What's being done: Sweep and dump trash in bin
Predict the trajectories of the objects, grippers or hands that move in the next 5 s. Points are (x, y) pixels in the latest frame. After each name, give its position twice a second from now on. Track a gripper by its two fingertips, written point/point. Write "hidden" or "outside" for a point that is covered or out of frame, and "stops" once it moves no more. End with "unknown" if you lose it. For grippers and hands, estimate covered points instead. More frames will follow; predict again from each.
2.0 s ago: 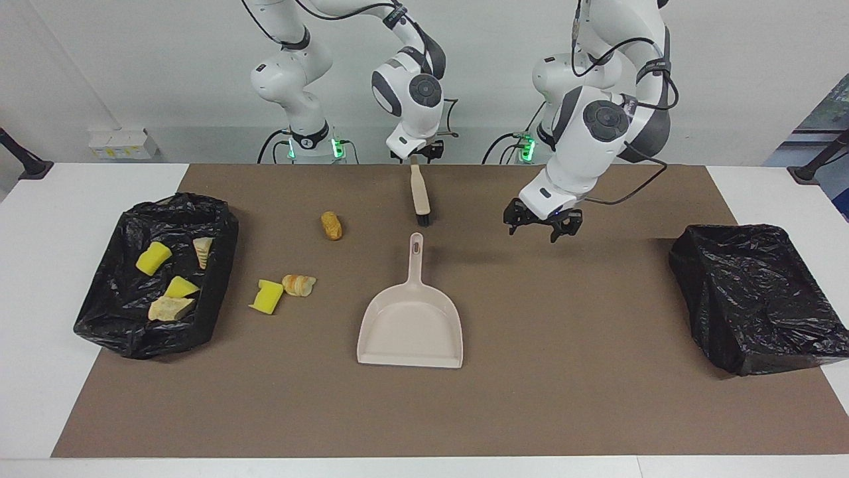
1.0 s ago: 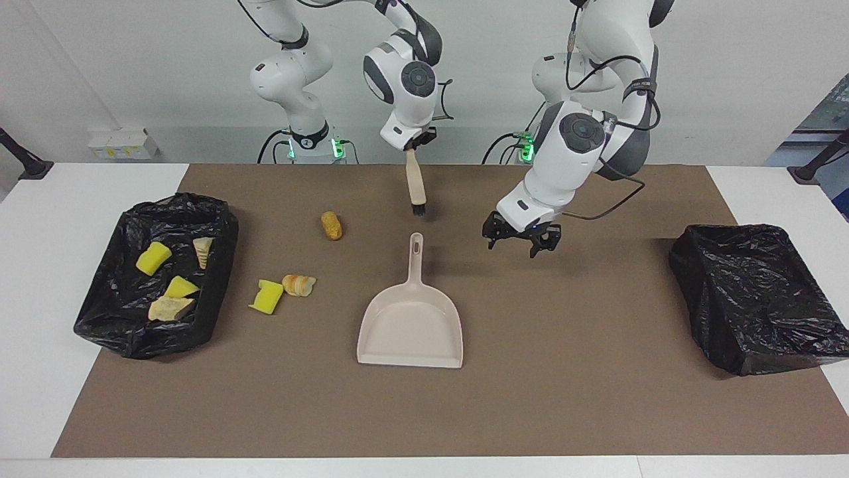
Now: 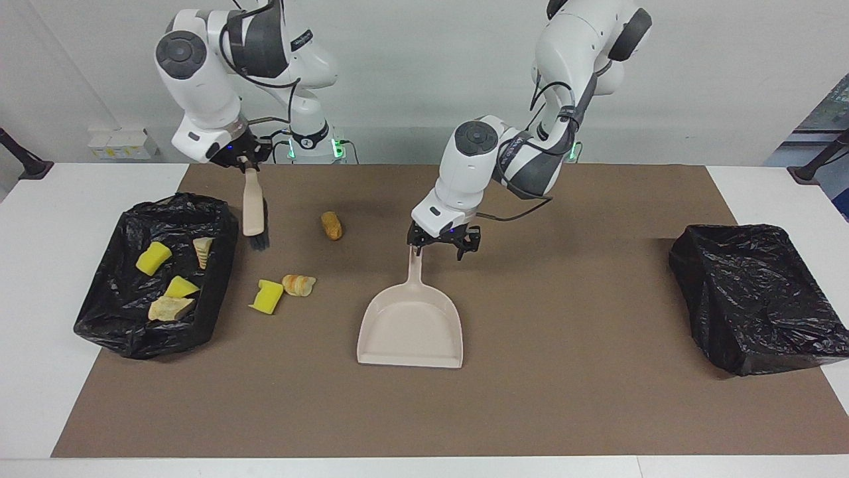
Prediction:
beige hand brush: (253, 207) (219, 229) (212, 262) (227, 278) (241, 283) (260, 283) (287, 279) (308, 273) (321, 268) (348, 260) (385, 249)
beige dustpan: (411, 321) (411, 321) (415, 323) (452, 318) (452, 307) (459, 307) (464, 284) (465, 270) (454, 262) (434, 262) (429, 264)
yellow sponge piece: (267, 296) (267, 296) (267, 296) (267, 296) (267, 296) (275, 287) (300, 282) (320, 277) (333, 273) (362, 266) (401, 253)
striped croissant piece: (299, 284) (299, 284) (299, 284) (299, 284) (299, 284) (300, 284) (320, 281) (340, 277) (353, 275) (380, 272) (415, 272)
robot's left gripper: (421, 254)/(458, 258) (400, 257)/(435, 258) (410, 261)/(422, 261) (438, 254)/(450, 253) (466, 242)/(478, 245) (495, 249)/(506, 256) (507, 234)/(516, 243) (513, 226)/(520, 235) (513, 232)/(517, 243) (486, 232)/(491, 242) (479, 237)/(484, 247)
robot's right gripper: (249, 169)/(260, 167) (201, 194)/(214, 191) (206, 225)/(218, 224) (215, 242)/(227, 240) (226, 247)/(237, 245) (243, 246)/(254, 244) (272, 242)/(282, 240) (299, 235)/(309, 234) (302, 234)/(312, 233) (342, 224)/(352, 223) (380, 213)/(389, 212)

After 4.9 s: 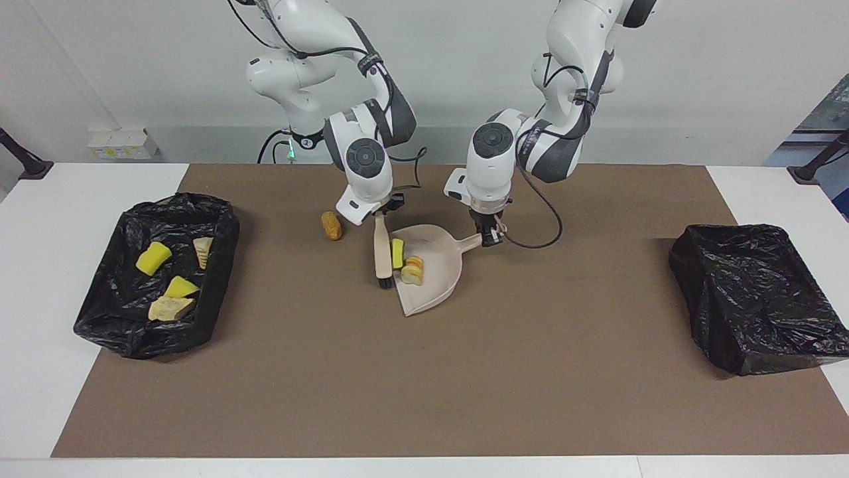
beige hand brush: (382, 250) (403, 244) (359, 238) (319, 228) (300, 214) (306, 207) (321, 208) (343, 214) (378, 226) (419, 235) (418, 227)
beige dustpan: (430, 264) (423, 263) (420, 259) (420, 253) (430, 248) (440, 247) (442, 247) (443, 247) (442, 244) (435, 242) (441, 246)
yellow sponge piece: (397, 254) (427, 251) (427, 246) (430, 239) (439, 233) (449, 231) (451, 230) (452, 230) (451, 228) (450, 231) (453, 236)
striped croissant piece: (413, 271) (431, 276) (427, 273) (427, 267) (438, 259) (451, 257) (453, 257) (454, 256) (451, 254) (447, 256) (452, 263)
golden brown oval nugget: (332, 226) (332, 226) (332, 226) (332, 226) (332, 226) (334, 226) (339, 227) (356, 230) (390, 237) (438, 235) (439, 236)
robot's left gripper: (480, 236)/(485, 245) (480, 243)/(483, 252) (474, 245)/(478, 255) (478, 238)/(481, 248) (493, 227)/(497, 236) (495, 218)/(500, 227) (495, 217)/(500, 226) (498, 217)/(503, 226) (496, 219)/(499, 228) (493, 231)/(495, 240) (497, 241)/(499, 251)
robot's right gripper: (375, 213)/(384, 212) (397, 207)/(407, 206) (367, 198)/(377, 198) (314, 189)/(324, 189) (297, 175)/(307, 175) (300, 172)/(309, 172) (326, 172)/(334, 173) (349, 181)/(357, 182) (382, 194)/(391, 194) (419, 199)/(428, 199) (424, 186)/(433, 186)

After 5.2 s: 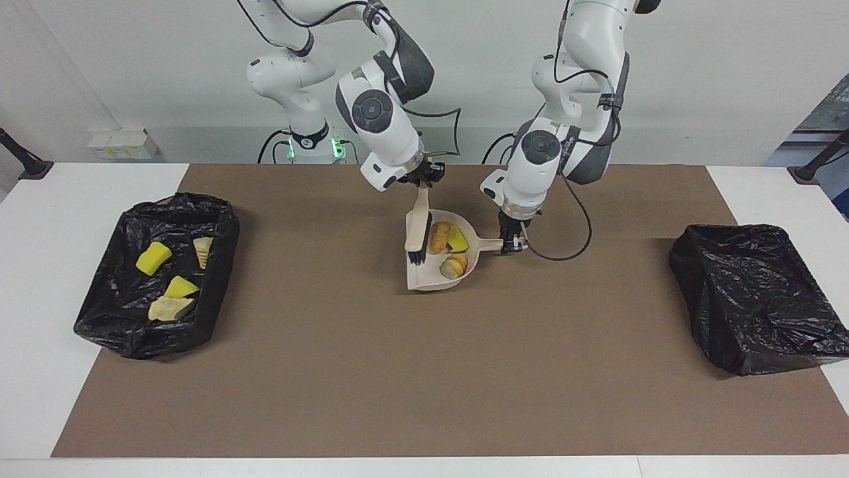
beige hand brush: (418, 223) (378, 230) (363, 231) (394, 210) (415, 191) (418, 184) stops
beige dustpan: (443, 248) (456, 243) (491, 242) (558, 260) (619, 274) (651, 273) (678, 268) (707, 263) (746, 263) (789, 265) (821, 264)
yellow sponge piece: (455, 238) (468, 231) (504, 230) (568, 243) (626, 253) (655, 250) (679, 247) (708, 246) (749, 248) (795, 248) (796, 253)
striped croissant piece: (454, 266) (468, 261) (506, 261) (576, 278) (639, 289) (673, 287) (698, 283) (725, 281) (764, 284) (809, 283) (804, 294)
golden brown oval nugget: (439, 236) (448, 229) (484, 227) (549, 245) (608, 258) (627, 258) (654, 253) (693, 249) (733, 254) (774, 259) (776, 269)
robot's left gripper: (502, 243)/(504, 253) (515, 233)/(518, 243) (558, 230)/(562, 241) (620, 238)/(627, 250) (693, 241)/(702, 252) (715, 237)/(725, 249) (739, 231)/(750, 242) (761, 242)/(770, 254) (817, 247)/(826, 258) outside outside
robot's right gripper: (419, 185)/(429, 185) (379, 192)/(389, 193) (370, 192)/(379, 193) (407, 172)/(416, 172) (412, 159)/(420, 160) (411, 156)/(424, 156) (407, 156)/(437, 156) (371, 161)/(407, 161) (285, 174)/(327, 174) (238, 178)/(281, 179) (220, 175)/(264, 178)

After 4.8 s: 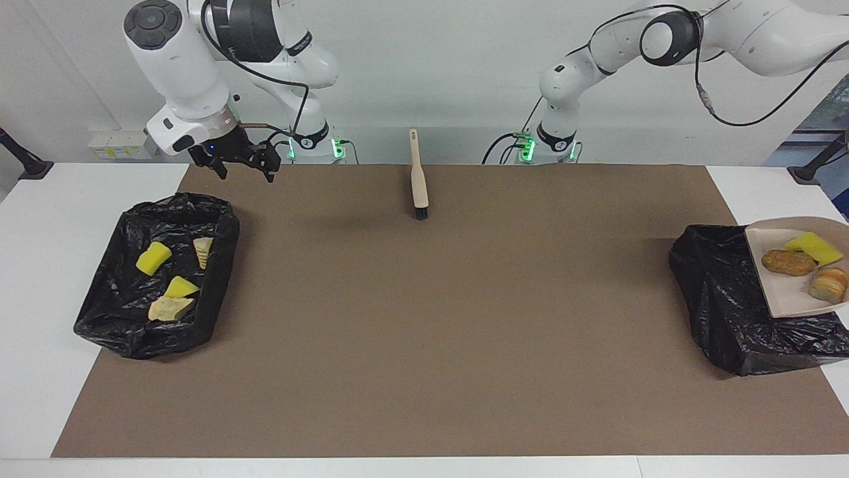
beige dustpan: (809, 267) (837, 260) (841, 239) (774, 238) (649, 254) (545, 269) (487, 287) (445, 298) (426, 285) (431, 287) (432, 288)
yellow sponge piece: (815, 248) (770, 260) (783, 274) (789, 280) stops
striped croissant piece: (829, 284) (769, 306) (747, 301) (738, 299) stops
golden brown oval nugget: (788, 262) (759, 279) (773, 298) (780, 307) stops
robot's left gripper: outside outside outside outside (731, 232)/(734, 246) (603, 263)/(605, 274) (554, 269)/(558, 279) (490, 252)/(499, 259) (441, 228)/(452, 231) (430, 230)/(442, 231) (435, 222)/(472, 223)
robot's right gripper: (227, 176)/(270, 179) (210, 168)/(256, 171) (197, 169)/(245, 173) (195, 174)/(244, 178) (192, 191)/(239, 196) (209, 183)/(255, 187) (215, 171)/(260, 174) stops

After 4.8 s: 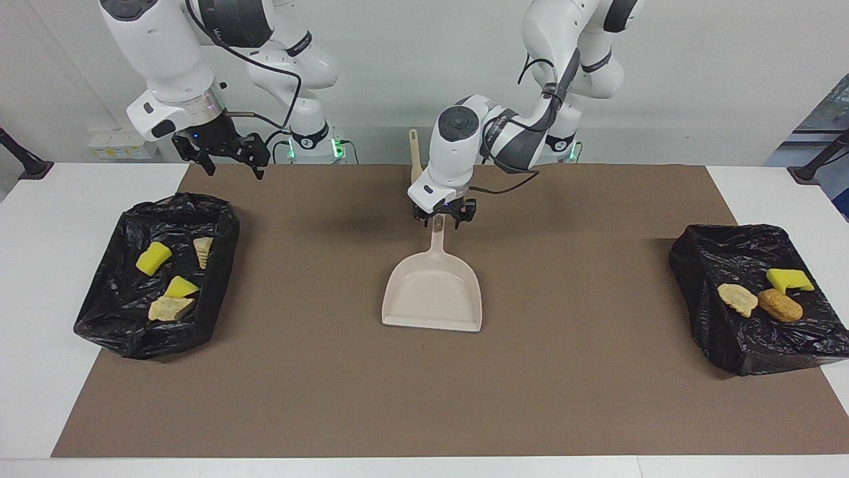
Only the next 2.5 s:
robot's left gripper: (427, 225)/(454, 227) (465, 225)/(503, 227) (556, 222)/(598, 231) (605, 203)/(651, 211) (618, 187)/(665, 193) (620, 175)/(667, 182)

